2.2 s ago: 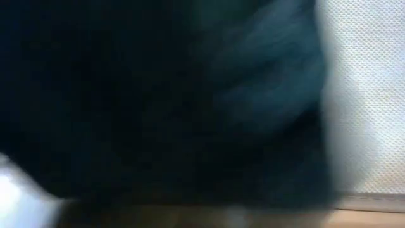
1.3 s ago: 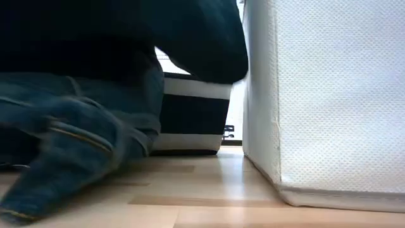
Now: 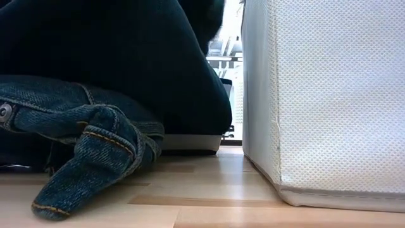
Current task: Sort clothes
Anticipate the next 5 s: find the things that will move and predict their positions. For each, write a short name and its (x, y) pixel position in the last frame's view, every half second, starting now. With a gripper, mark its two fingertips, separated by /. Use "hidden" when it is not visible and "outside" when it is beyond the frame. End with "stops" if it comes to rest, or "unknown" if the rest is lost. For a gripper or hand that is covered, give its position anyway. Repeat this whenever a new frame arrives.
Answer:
blue denim jeans: (66, 134) (66, 134) (68, 135) (69, 134) (72, 126) (71, 100) (79, 85) (95, 101) (97, 102) stops
dark green sweatshirt: (114, 57) (115, 58) (115, 61) (118, 65) (121, 49) (152, 16) (152, 30) (158, 38) stops

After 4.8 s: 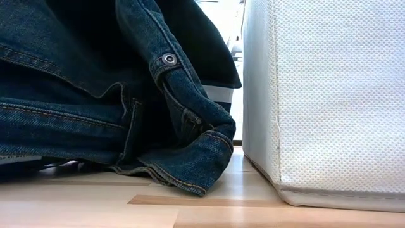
blue denim jeans: (98, 103) (99, 104) (93, 49) (106, 51) (123, 71) (127, 80) (125, 79) (125, 79) (125, 79) (124, 79) (122, 80)
dark green sweatshirt: (159, 39) (159, 40) (174, 33) (181, 51) (185, 74) (186, 84) (185, 85) (185, 85) (186, 87) (186, 76) (185, 62)
navy and white striped basket: (154, 112) (154, 112) (154, 112) (152, 111) (150, 111) (147, 109) (146, 108) stops
right gripper: outside outside outside outside (143, 71)/(149, 73) (143, 73)/(149, 75) outside outside (204, 75)/(221, 77) (186, 48)/(198, 49) (163, 13)/(170, 14)

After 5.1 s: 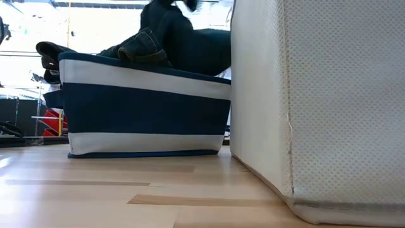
blue denim jeans: (121, 80) (125, 87) (125, 85) (125, 85) (125, 85) (125, 85) (125, 85) (125, 87) (139, 96) (150, 99) (159, 99)
dark green sweatshirt: (185, 60) (188, 77) (188, 79) (188, 79) (188, 80) (188, 82) (188, 82) (188, 81) (191, 91) (199, 92) (208, 91)
navy and white striped basket: (144, 108) (144, 108) (144, 108) (144, 108) (144, 108) (144, 108) (144, 108) (144, 108) (151, 108) (160, 109) (170, 110)
white fabric bin: (325, 107) (325, 107) (325, 107) (325, 107) (325, 107) (325, 107) (325, 107) (325, 107) (327, 107) (338, 106) (350, 105)
left gripper: outside outside outside outside (174, 40)/(180, 38) (190, 59)/(193, 58) (203, 32)/(205, 31) (157, 62)/(162, 61) (150, 85)/(155, 84) (160, 81)/(165, 77) (171, 71)/(177, 64)
right gripper: (158, 6)/(164, 8) (144, 72)/(151, 75) outside outside outside outside outside outside outside outside outside

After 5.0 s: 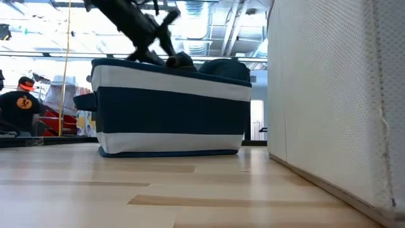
left gripper: (171, 71)/(177, 64) (151, 57)/(155, 51) (130, 42)/(133, 38) (112, 34)/(114, 31) (104, 51)/(105, 48) (96, 68)/(97, 65) (96, 72)/(97, 68) stops

